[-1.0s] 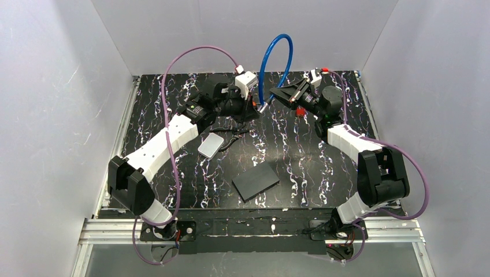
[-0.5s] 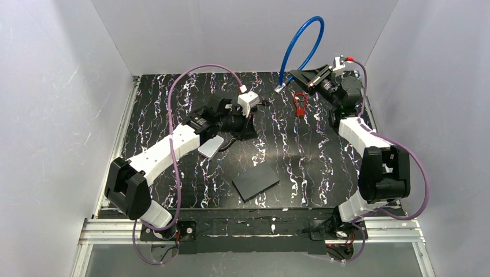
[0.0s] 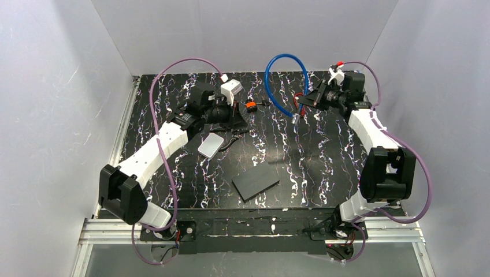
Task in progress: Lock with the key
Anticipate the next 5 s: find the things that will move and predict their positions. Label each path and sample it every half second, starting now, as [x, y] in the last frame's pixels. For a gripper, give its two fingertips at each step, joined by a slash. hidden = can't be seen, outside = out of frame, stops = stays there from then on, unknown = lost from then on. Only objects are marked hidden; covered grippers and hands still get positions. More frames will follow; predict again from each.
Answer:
blue cable lock: [288, 87] [297, 130] [299, 140] [299, 145] stops
small silver key: hidden hidden hidden hidden [254, 118] [255, 116] [252, 116] [251, 115] [268, 111] hidden hidden
left gripper: [246, 126]/[247, 124] [246, 127]/[248, 125] [248, 128]/[249, 126] [250, 127]/[252, 125] [251, 119]/[252, 117] [253, 118]/[254, 116] [251, 116]/[251, 114] [249, 115]/[249, 112] [241, 114]/[238, 108] [230, 126]/[229, 120] [217, 129]/[218, 123]
right gripper: [300, 103]/[298, 99] [322, 133]/[318, 130] [324, 138]/[317, 135] [311, 128]/[306, 124] [263, 122]/[268, 107] [251, 126]/[256, 113] [250, 123]/[252, 116] [249, 121]/[251, 118] [272, 118]/[272, 116] [304, 139]/[302, 137] [305, 140]/[304, 137]

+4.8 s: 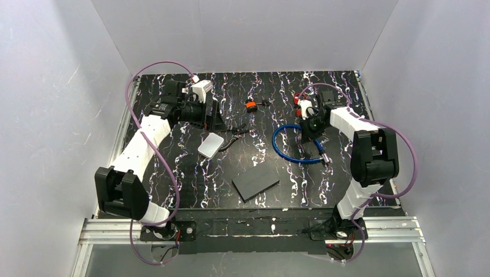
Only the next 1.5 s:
left gripper: [224, 129]/[224, 122] [208, 130]/[210, 124] [191, 130]/[195, 125] [179, 130]/[185, 125]
right gripper: [304, 142]/[302, 141] [307, 136]/[306, 133] [310, 130]/[311, 125] [312, 126]/[314, 120]

